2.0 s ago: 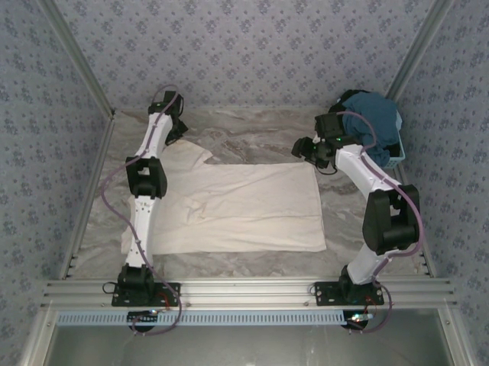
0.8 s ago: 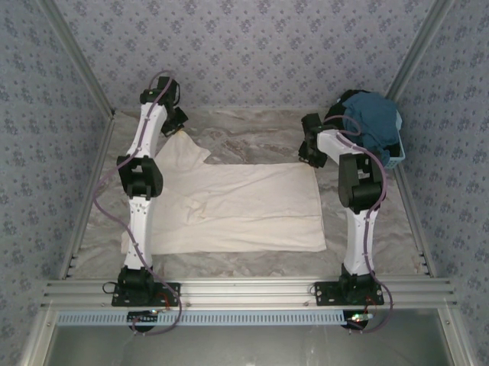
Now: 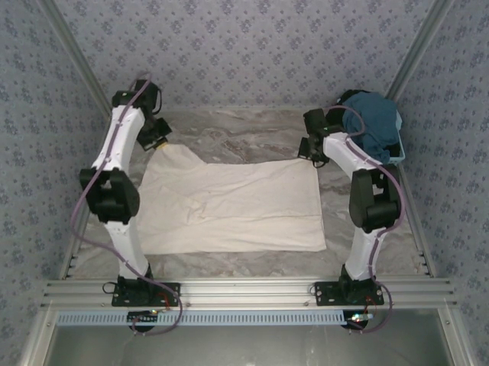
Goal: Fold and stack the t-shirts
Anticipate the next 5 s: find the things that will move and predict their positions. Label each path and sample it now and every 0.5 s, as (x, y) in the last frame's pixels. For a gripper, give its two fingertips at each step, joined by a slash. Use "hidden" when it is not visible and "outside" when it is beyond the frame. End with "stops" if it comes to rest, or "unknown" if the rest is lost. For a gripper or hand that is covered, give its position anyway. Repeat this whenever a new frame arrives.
cream t-shirt with black print: (219, 204) (222, 218) (223, 222) (223, 223) (223, 224) (222, 225) (222, 225) (222, 212) (223, 198) stops
robot's left gripper: (161, 146)/(161, 146) (138, 187)/(138, 187) (130, 220)/(130, 220) (128, 230)/(128, 230) (131, 234)/(131, 234) (129, 239)/(136, 232) (150, 200)/(155, 196) (151, 202)/(153, 199) (149, 174)/(155, 168) (179, 190)/(188, 186) (187, 200)/(194, 197)
robot's right gripper: (311, 156)/(311, 156) (321, 186)/(322, 186) (321, 203)/(322, 203) (322, 210)/(323, 210) (324, 215)/(324, 215) (322, 217)/(333, 220) (311, 206)/(315, 208) (317, 202)/(322, 205) (311, 168)/(322, 172) (280, 169)/(295, 174) (279, 167)/(293, 172)

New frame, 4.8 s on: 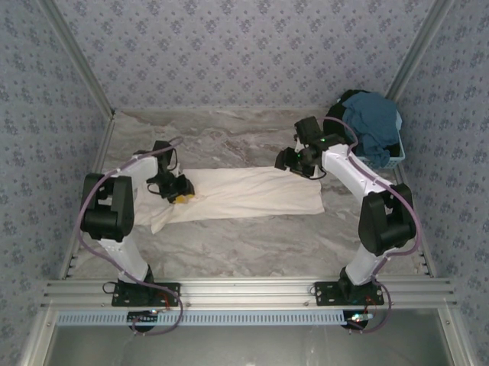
robot's left gripper: (184, 200)/(192, 196) (196, 210)/(202, 208) (167, 197)/(173, 192) (149, 205)/(154, 199) (147, 206)/(153, 201) (151, 204)/(155, 200) (151, 202)/(151, 202) (144, 180)/(144, 180) (145, 186)/(145, 186) (137, 188)/(147, 183) (167, 205)/(171, 202)
robot's right gripper: (279, 167)/(293, 172) (280, 170)/(293, 175) (279, 173)/(292, 178) (252, 181)/(265, 185) (249, 179)/(262, 183) (248, 178)/(261, 183) (249, 175)/(262, 180) (251, 175)/(263, 180) (253, 175)/(265, 180) (284, 178)/(294, 182) (298, 184)/(305, 185)

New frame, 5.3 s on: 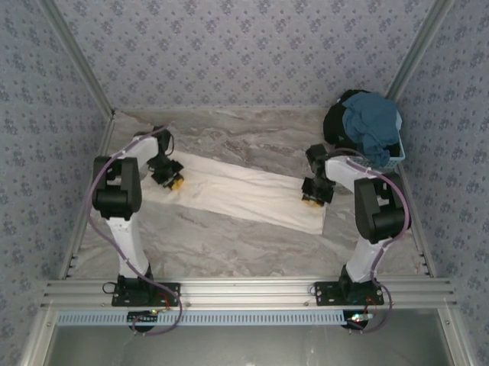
cream t-shirt with black print: (231, 193) (259, 188) (258, 187) (258, 187) (258, 187) (257, 187) (256, 189) (255, 189) (254, 187) (253, 177) (252, 165)
robot's left gripper: (177, 188)/(179, 186) (223, 142)/(225, 141) (235, 135)/(243, 127) (216, 185)/(227, 178) (228, 262)/(240, 256) (242, 264)/(242, 264) (236, 268)/(236, 268) (234, 268)/(234, 268) (232, 266)/(232, 266) (233, 229)/(233, 229) (230, 189)/(230, 189)
robot's right gripper: (308, 201)/(314, 204) (290, 238)/(297, 242) (261, 234)/(271, 242) (294, 219)/(309, 227) (293, 242)/(308, 248) (294, 246)/(308, 252) (288, 254)/(300, 259) (287, 258)/(297, 262) (290, 259)/(291, 259) (286, 226)/(287, 226) (279, 184)/(280, 185)

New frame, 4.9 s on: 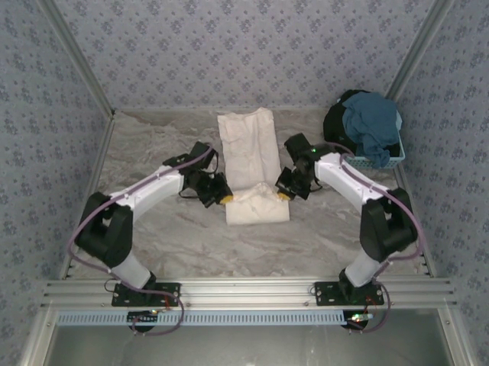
cream t-shirt with black print: (253, 167) (252, 161) (251, 159) (251, 159) (250, 160) (245, 165) (240, 181) (238, 188) (238, 183) (238, 179) (237, 178)
robot's left gripper: (230, 199)/(230, 199) (228, 165)/(232, 161) (216, 189)/(225, 180) (227, 211)/(237, 201) (235, 205)/(235, 205) (228, 209)/(228, 209) (218, 220)/(218, 220) (211, 208)/(211, 208) (210, 172)/(210, 172) (201, 159)/(209, 146) (202, 190)/(210, 179)
robot's right gripper: (282, 196)/(283, 197) (277, 164)/(281, 167) (283, 166)/(297, 174) (280, 198)/(292, 206) (278, 199)/(285, 204) (278, 200)/(278, 200) (276, 216)/(276, 216) (269, 196)/(269, 197) (263, 159)/(263, 160) (254, 139)/(264, 150) (264, 153)/(274, 159)

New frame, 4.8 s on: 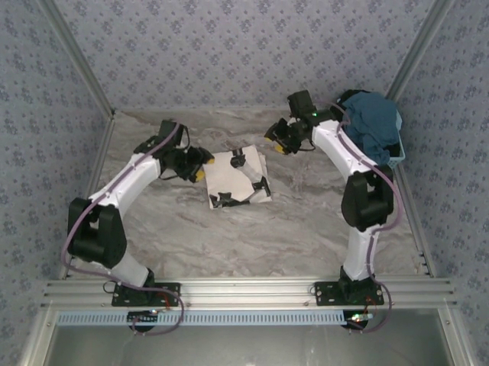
cream t-shirt with black print: (237, 178) (237, 178) (237, 178) (226, 167) (178, 153) (148, 138) stops
robot's left gripper: (204, 173)/(211, 162) (224, 215)/(233, 200) (249, 209)/(253, 193) (250, 193)/(251, 189) (190, 172)/(190, 171) (157, 159)/(159, 154) (155, 163)/(163, 146) (137, 150)/(157, 130) (113, 181)/(140, 166) (127, 186)/(153, 179) (133, 182)/(158, 176)
robot's right gripper: (267, 140)/(276, 148) (270, 174)/(281, 182) (279, 176)/(289, 185) (285, 176)/(294, 186) (285, 176)/(294, 186) (281, 176)/(290, 185) (274, 163)/(283, 173) (290, 144)/(305, 162) (334, 166)/(360, 181) (332, 179)/(359, 185) (329, 180)/(356, 184)

